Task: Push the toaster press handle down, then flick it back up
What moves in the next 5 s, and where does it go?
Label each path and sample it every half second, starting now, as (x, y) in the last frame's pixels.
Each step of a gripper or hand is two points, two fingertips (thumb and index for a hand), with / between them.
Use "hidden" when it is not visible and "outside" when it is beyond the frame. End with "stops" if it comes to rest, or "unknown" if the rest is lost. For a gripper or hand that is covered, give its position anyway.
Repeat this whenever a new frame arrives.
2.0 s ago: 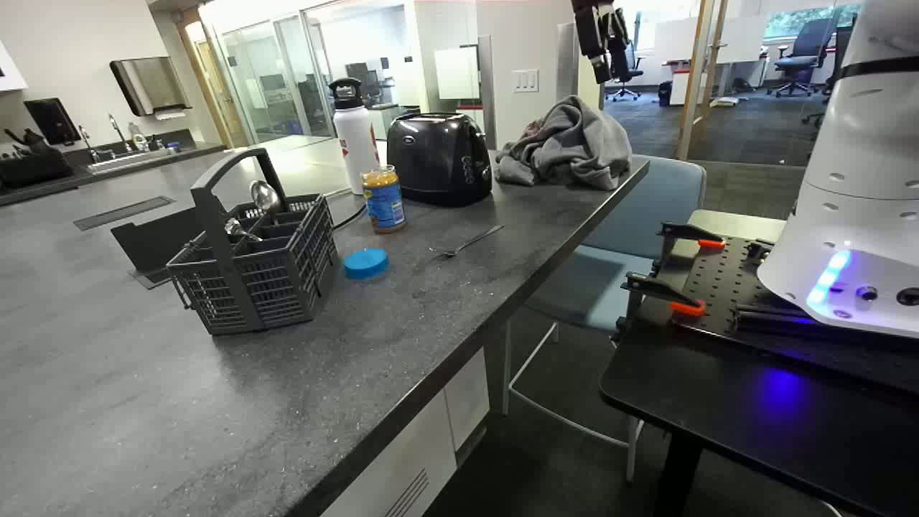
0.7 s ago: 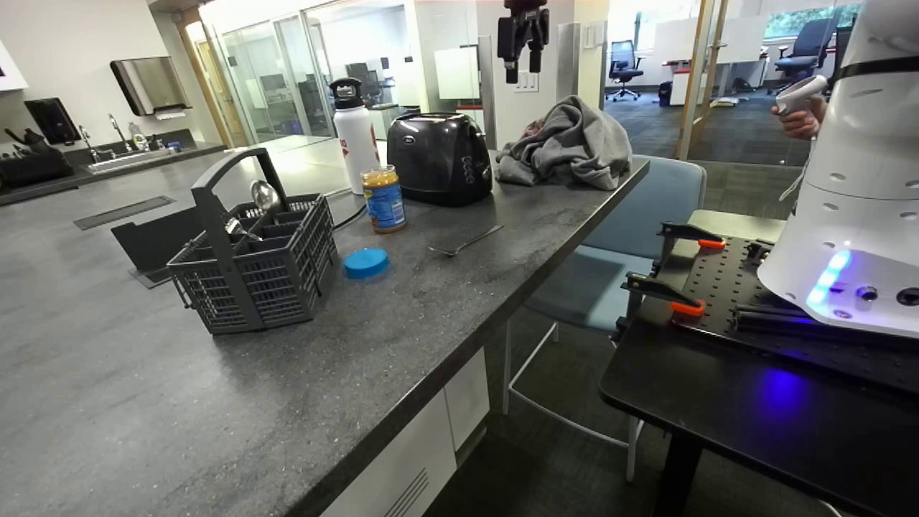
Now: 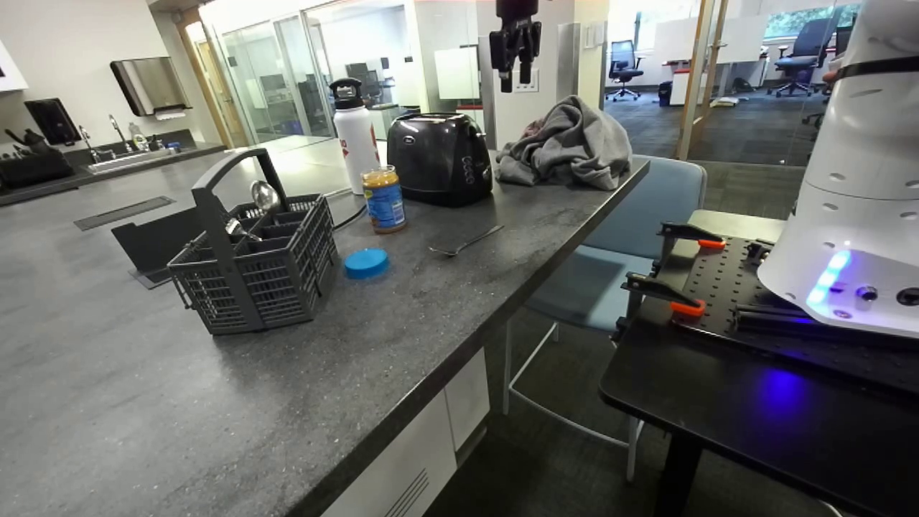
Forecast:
black toaster press handle: (478, 136) (478, 136) (478, 136) (478, 137) (478, 140) (480, 152) (481, 162) stops
operator's hand: (837, 68)/(824, 78) (827, 92)/(812, 97) (823, 97)/(806, 107) (824, 102)/(807, 113) (826, 111)/(810, 121) outside outside outside outside outside outside
gripper: (523, 83)/(507, 91) (506, 98)/(501, 100) (491, 117)/(491, 117) (482, 125)/(481, 125) (480, 135)/(480, 136) (482, 147)/(481, 147) (482, 154)/(482, 155) (483, 157)/(483, 157) (487, 152)/(487, 152) (508, 115)/(508, 115) (523, 84)/(523, 84)

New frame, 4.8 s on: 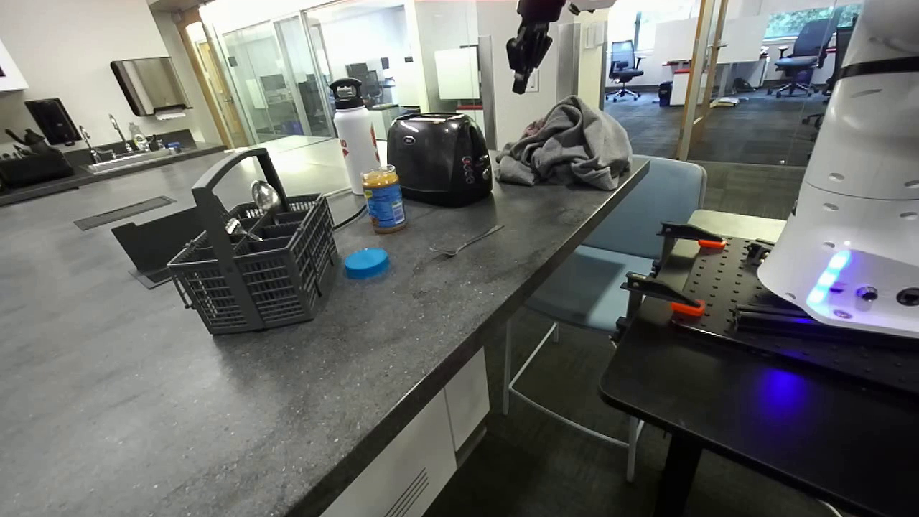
gripper: (518, 91)/(518, 91) (525, 83)/(525, 83) (522, 83)/(522, 83) (527, 105)/(527, 105) (523, 121)/(523, 121) (524, 128)/(524, 128) (524, 139)/(524, 140) (518, 144)/(518, 144) (505, 169)/(505, 169) stops

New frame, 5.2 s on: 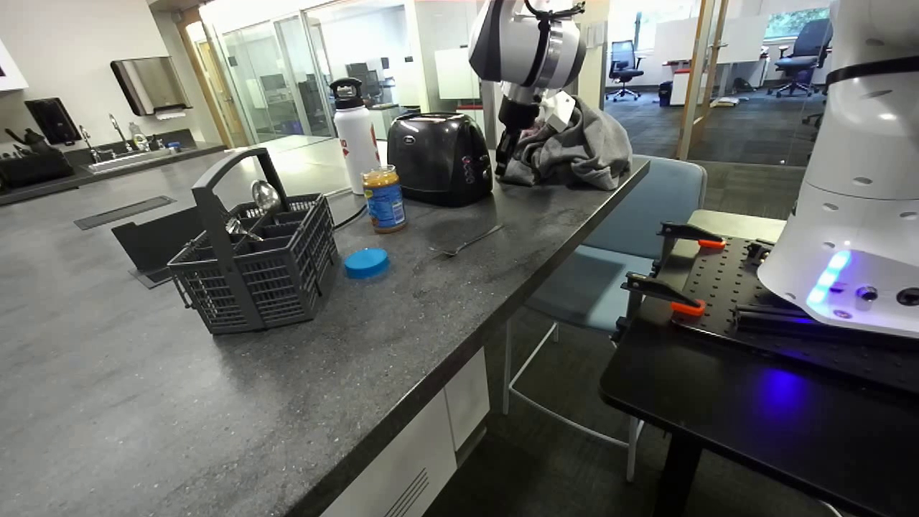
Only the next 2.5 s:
black toaster press handle: (481, 164) (481, 163) (480, 156) (478, 136) stops
gripper: (502, 173)/(502, 173) (499, 170)/(499, 170) (496, 168)/(496, 169) (496, 169)/(496, 169) (510, 159)/(510, 159) (515, 115)/(514, 116)

